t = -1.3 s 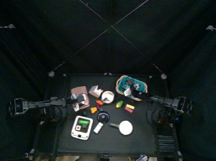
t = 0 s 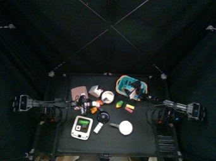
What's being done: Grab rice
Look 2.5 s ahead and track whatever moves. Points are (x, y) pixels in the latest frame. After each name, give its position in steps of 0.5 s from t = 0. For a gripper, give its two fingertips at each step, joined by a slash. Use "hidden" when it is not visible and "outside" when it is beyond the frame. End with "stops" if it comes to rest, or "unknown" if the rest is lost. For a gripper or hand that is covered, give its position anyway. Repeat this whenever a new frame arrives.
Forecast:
robot's left gripper: (95, 102)/(95, 108) (108, 106)/(108, 112) (114, 108)/(114, 114) (115, 108)/(115, 114) (114, 109)/(115, 115) (113, 110)/(113, 116)
robot's right gripper: (124, 89)/(129, 85) (124, 95)/(129, 89) stops

